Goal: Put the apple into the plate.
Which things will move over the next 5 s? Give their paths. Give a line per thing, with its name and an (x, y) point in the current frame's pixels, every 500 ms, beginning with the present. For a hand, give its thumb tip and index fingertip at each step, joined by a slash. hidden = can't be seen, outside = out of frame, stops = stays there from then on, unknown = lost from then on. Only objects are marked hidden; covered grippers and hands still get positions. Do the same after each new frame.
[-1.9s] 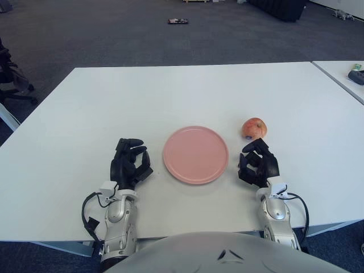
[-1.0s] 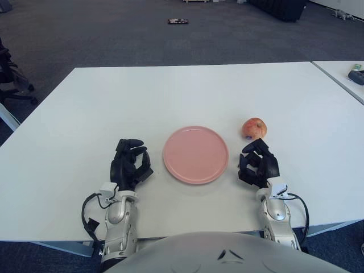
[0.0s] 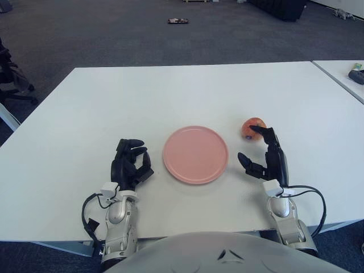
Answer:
red apple: (254, 129) (254, 129) (254, 129) (254, 129) (254, 129) (254, 129) (254, 129) hidden (262, 131) stops
right robot hand: (238, 153)/(250, 126) (236, 143)/(249, 113) (234, 134)/(249, 100) (231, 124)/(248, 87) (226, 117)/(239, 89) (225, 112)/(239, 91) (228, 111)/(242, 93) (233, 116)/(247, 99) (238, 124)/(253, 107) (241, 127)/(256, 110) (243, 127)/(259, 112)

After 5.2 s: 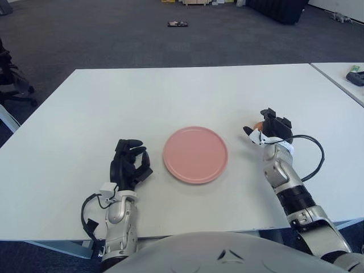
red apple: (265, 131) hidden hidden hidden (277, 134) (275, 136) (273, 139) (270, 141) (269, 143) (266, 144) (256, 139)
right robot hand: (243, 127)/(260, 112) (247, 128)/(262, 113) (250, 128)/(263, 114) (253, 133)/(268, 117) (257, 140)/(274, 120) (258, 144)/(276, 124) (258, 147)/(274, 127) (257, 149)/(273, 129) (257, 151)/(271, 130) (256, 153)/(268, 132) (247, 148)/(257, 126)

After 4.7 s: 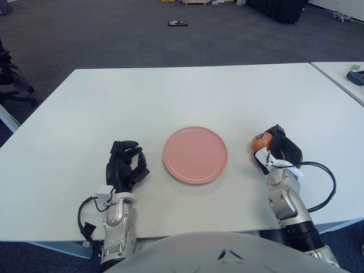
red apple: (263, 144) (252, 136) (240, 129) (222, 134) (209, 144) (203, 154) (198, 158) (192, 155) (187, 144) (188, 139) (188, 147)
right robot hand: (254, 153)/(265, 132) (243, 145)/(253, 123) (232, 140)/(239, 115) (216, 148)/(217, 119) (207, 160)/(200, 130) (204, 171)/(191, 143) (200, 175)/(186, 147) (194, 174)/(184, 137) (191, 174)/(183, 126) (195, 170)/(193, 117) (216, 154)/(217, 106)

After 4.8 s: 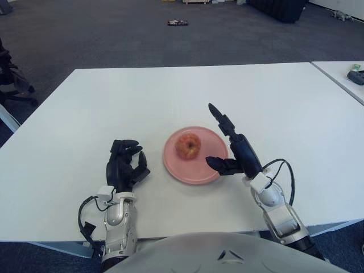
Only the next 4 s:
right robot hand: (206, 159)/(209, 104) (236, 144)/(233, 110) (259, 131)/(251, 118) (253, 134)/(245, 134) (244, 142)/(238, 150) (241, 148)/(235, 162) (244, 150)/(235, 165) (248, 150)/(236, 165) (253, 151)/(241, 165)

